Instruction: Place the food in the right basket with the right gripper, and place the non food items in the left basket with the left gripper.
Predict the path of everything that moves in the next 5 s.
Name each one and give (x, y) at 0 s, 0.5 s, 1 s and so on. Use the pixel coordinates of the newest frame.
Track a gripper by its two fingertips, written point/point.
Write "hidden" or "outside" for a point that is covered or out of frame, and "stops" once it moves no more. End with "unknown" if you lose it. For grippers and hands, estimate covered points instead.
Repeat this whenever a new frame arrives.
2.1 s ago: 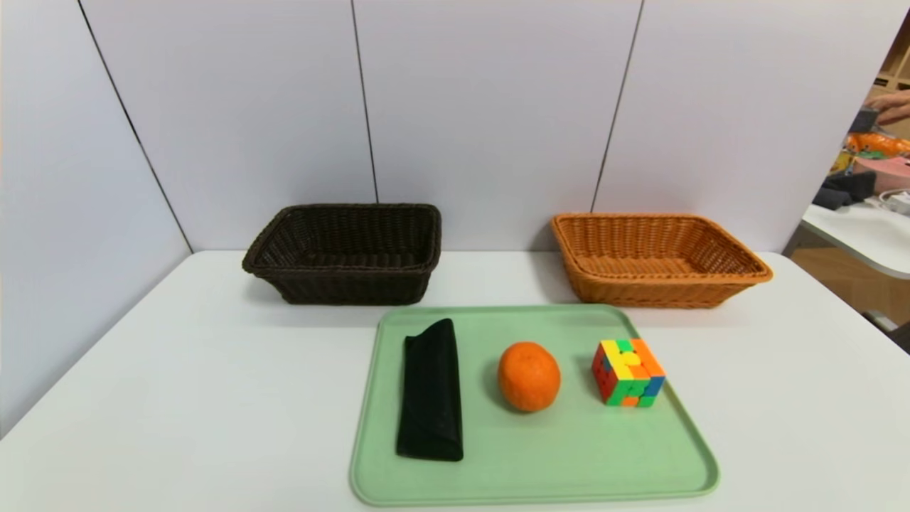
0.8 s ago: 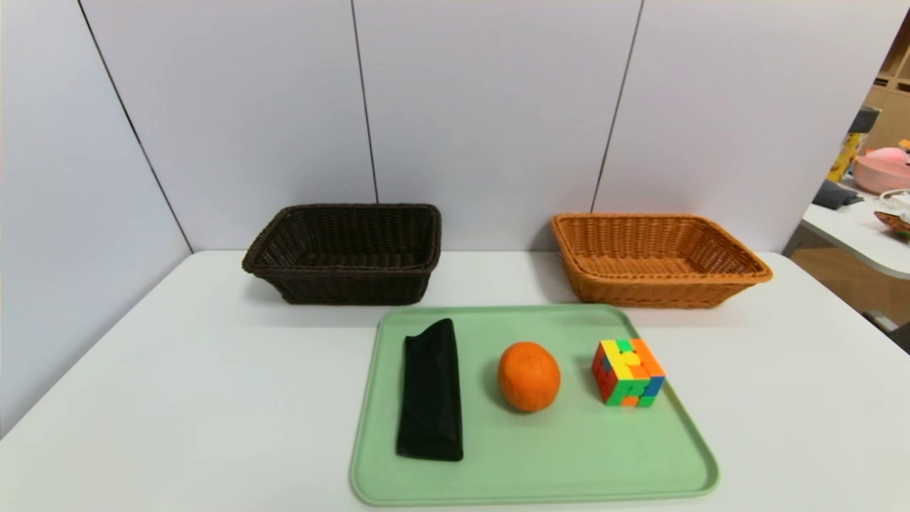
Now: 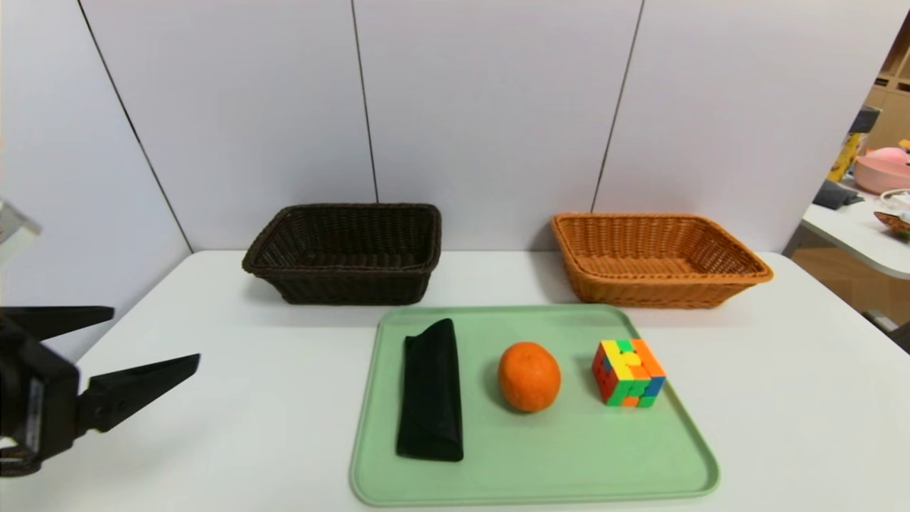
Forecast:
left gripper: (114, 311)/(199, 361) (271, 325)/(348, 364) (313, 346)/(384, 373) (338, 355)/(414, 373) (363, 365)/(442, 374) (388, 374)/(464, 380) (400, 377)/(476, 383) (400, 373)/(474, 378) (400, 371)/(472, 374) (397, 374)/(468, 375) (397, 379)/(468, 379)

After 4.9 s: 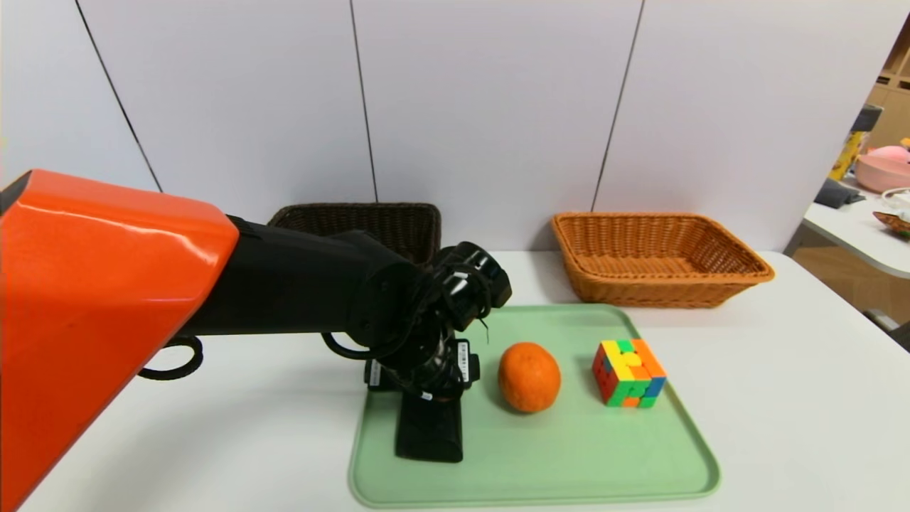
black glasses case: (431, 391) (431, 391) (431, 391) (431, 391) (431, 391) (424, 391) (424, 390) (421, 382) (400, 335) (369, 265) (351, 223)
left gripper: (397, 378)/(468, 378) (397, 381)/(468, 381) (397, 384)/(466, 384) (397, 384)/(466, 384) (397, 384)/(465, 384) (402, 384)/(450, 384) (402, 383)/(449, 383) (399, 375)/(446, 375) (375, 327)/(423, 323) (344, 262)/(388, 247) (330, 229)/(364, 205)

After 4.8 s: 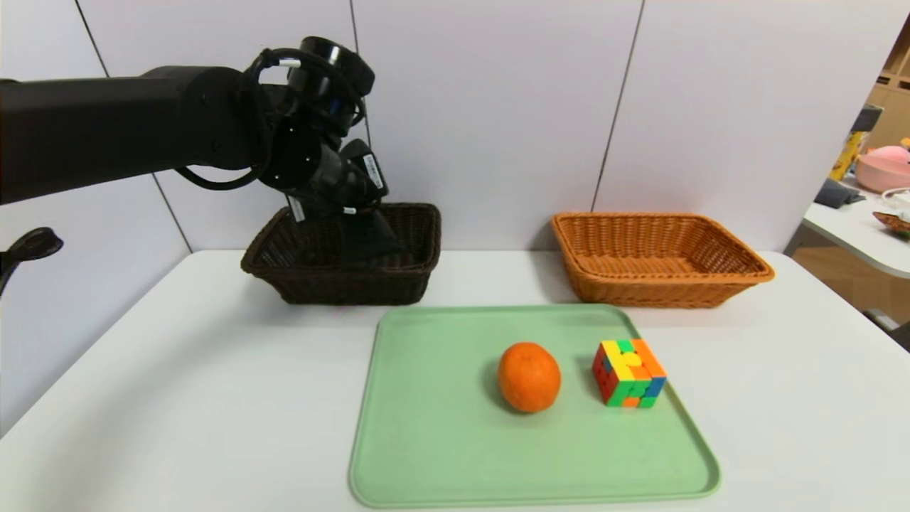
black glasses case: (353, 226) (349, 218) (346, 223) (343, 232) (344, 241) (341, 242) (341, 247) (341, 253) (341, 255) (341, 255) hidden
left gripper: (330, 230)/(367, 208) (331, 227)/(361, 201) (330, 235)/(356, 207) (329, 245)/(353, 217) (331, 252)/(355, 223) (328, 254)/(353, 224) (318, 249)/(351, 213) (309, 244)/(350, 201) (315, 234)/(367, 197) (380, 240)/(451, 223) (481, 282)/(562, 296)

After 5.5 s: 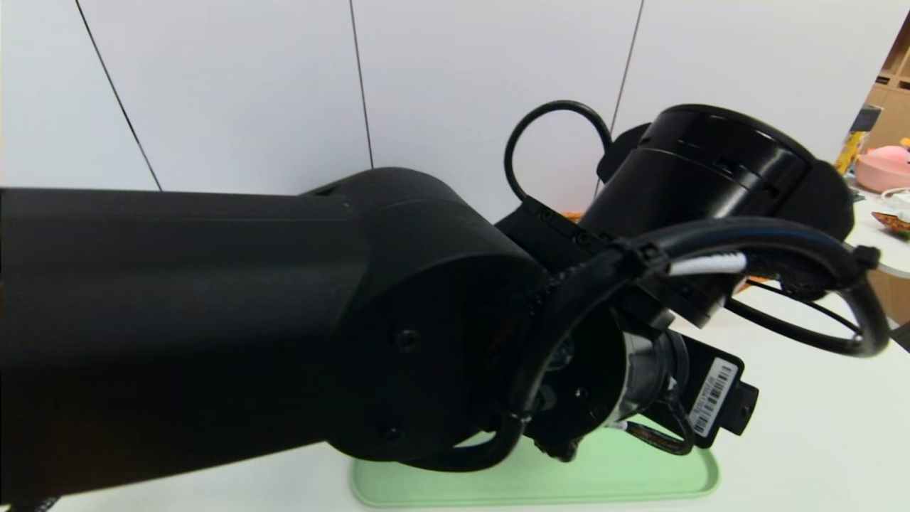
left gripper: (597, 341)/(682, 395) (652, 358)/(710, 444) (679, 352)/(715, 435) (675, 344)/(702, 414) (657, 346)/(682, 409) (642, 348)/(663, 411) (636, 349)/(656, 410) (635, 352)/(655, 414) (635, 353)/(655, 412) (630, 351)/(645, 397) (621, 340)/(637, 383)

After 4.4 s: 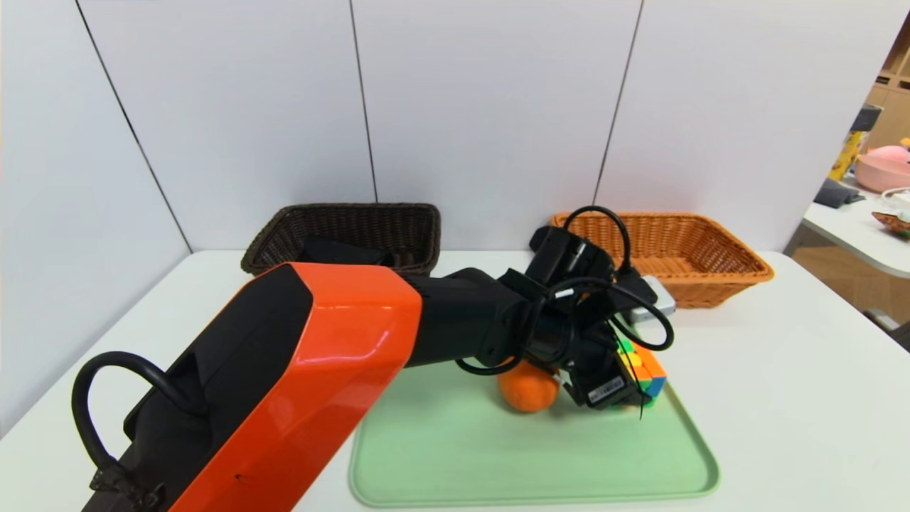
Rubik's cube: (628, 371) (632, 371) (562, 310) (487, 245) (391, 194) (367, 207) (364, 227) (369, 247) (369, 260) (370, 260) hidden
left gripper: (630, 351)/(644, 398) (631, 349)/(647, 393) (560, 289)/(580, 325) (484, 225)/(508, 252) (376, 181)/(414, 192) (348, 201)/(390, 204) (342, 224)/(385, 224) (342, 234)/(392, 234) (332, 226)/(393, 230) (366, 218)/(437, 231) (407, 238)/(485, 265)

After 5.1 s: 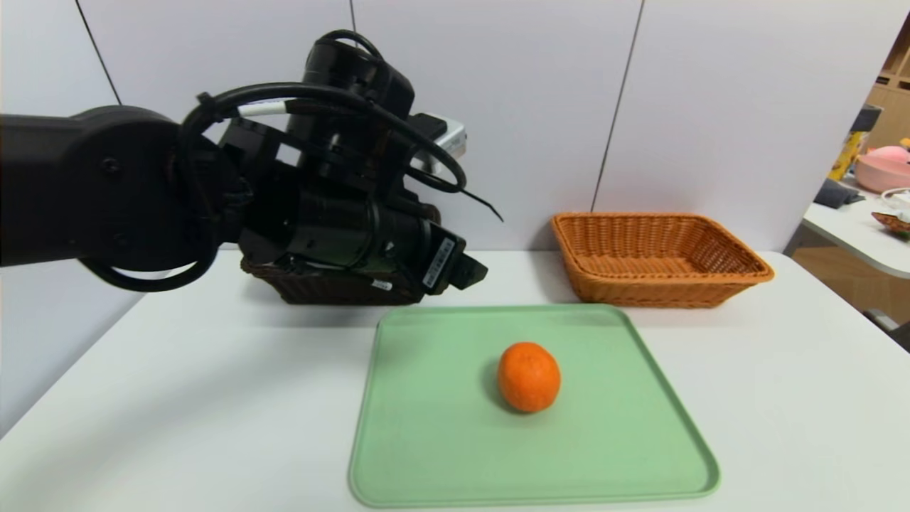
left gripper: (409, 243)/(488, 272) (282, 281)/(371, 323) (66, 314)/(172, 351) (2, 388)/(71, 432) outside outside outside outside outside outside outside

